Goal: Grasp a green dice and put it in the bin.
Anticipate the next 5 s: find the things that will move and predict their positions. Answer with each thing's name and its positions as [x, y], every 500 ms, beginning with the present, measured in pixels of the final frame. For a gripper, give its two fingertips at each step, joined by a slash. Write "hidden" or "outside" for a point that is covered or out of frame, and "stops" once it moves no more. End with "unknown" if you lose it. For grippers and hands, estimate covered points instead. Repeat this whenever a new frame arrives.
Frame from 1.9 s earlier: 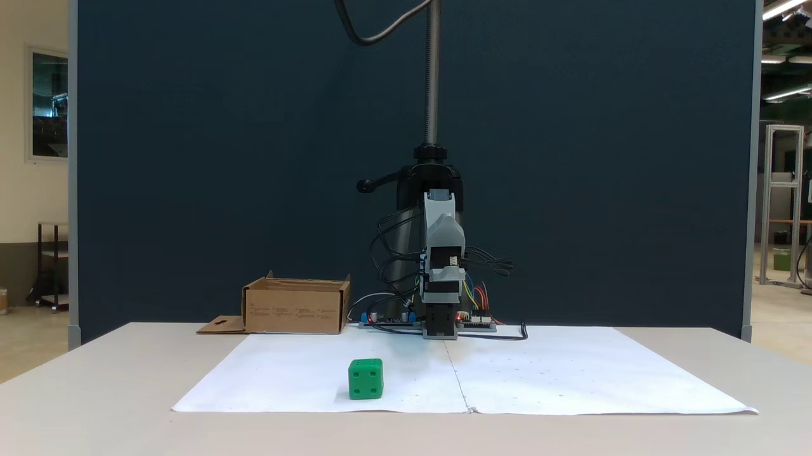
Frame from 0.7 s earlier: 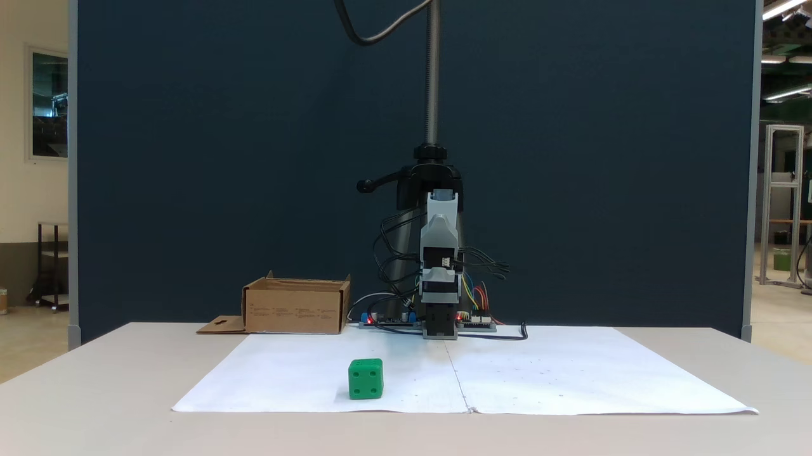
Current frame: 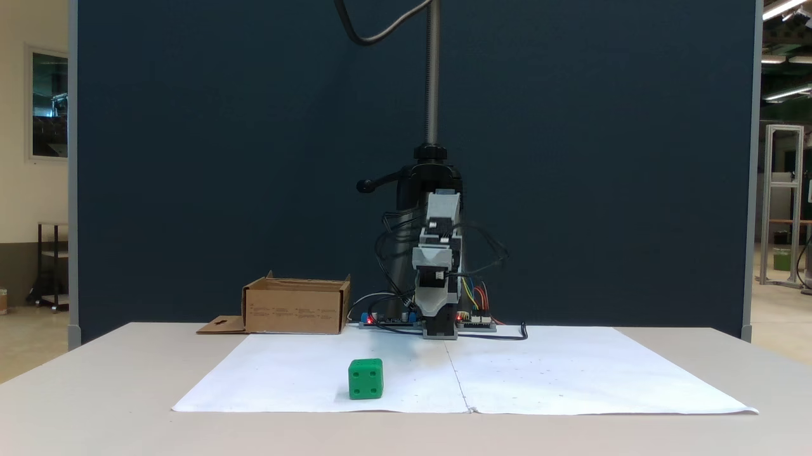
gripper: [431, 201]/[433, 243] [430, 164]/[433, 208] [406, 194]/[412, 230] [349, 240]/[368, 269] [329, 280]/[362, 304] [312, 310]/[349, 329] [311, 347]/[350, 359] [313, 358]/[351, 370] [306, 361]/[345, 375] [303, 371]/[343, 384] [298, 380]/[338, 392]

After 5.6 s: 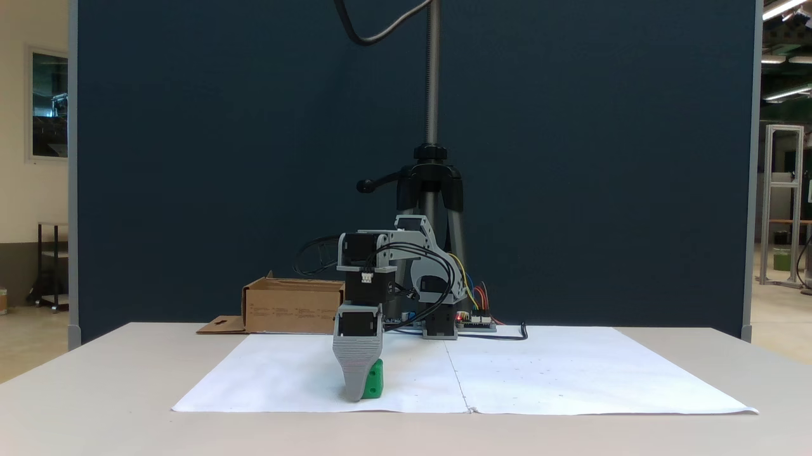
green dice: [365, 379] [365, 379] [354, 339] [327, 282] [292, 227] [294, 243] [296, 268] hidden hidden hidden hidden
gripper: [305, 387]/[335, 396] [310, 388]/[338, 396] [316, 387]/[336, 393] [263, 245]/[279, 260] [232, 195]/[245, 210] [248, 216]/[259, 228] [249, 260]/[259, 268] [240, 260]/[258, 275] [230, 144]/[242, 174] [265, 136]/[281, 177] [395, 174]/[398, 216]

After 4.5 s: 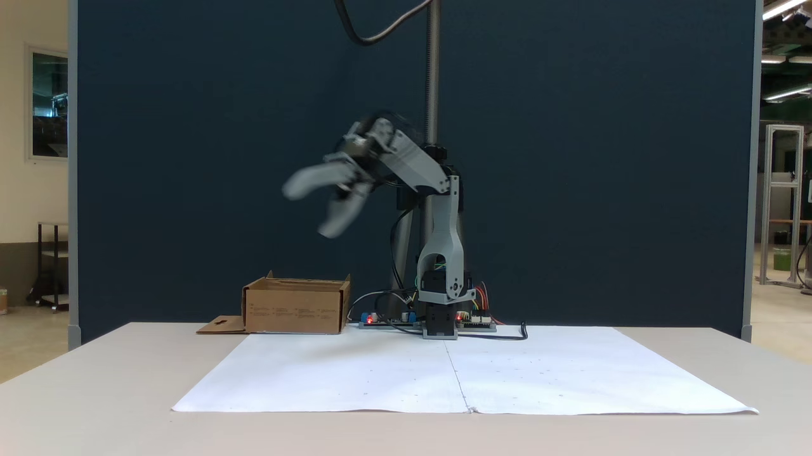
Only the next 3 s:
gripper: [265, 136]/[281, 177] [395, 174]/[398, 216] [432, 291]/[436, 323] [440, 258]/[442, 298] [442, 224]/[444, 264] [441, 201]/[444, 238] [442, 186]/[445, 219]

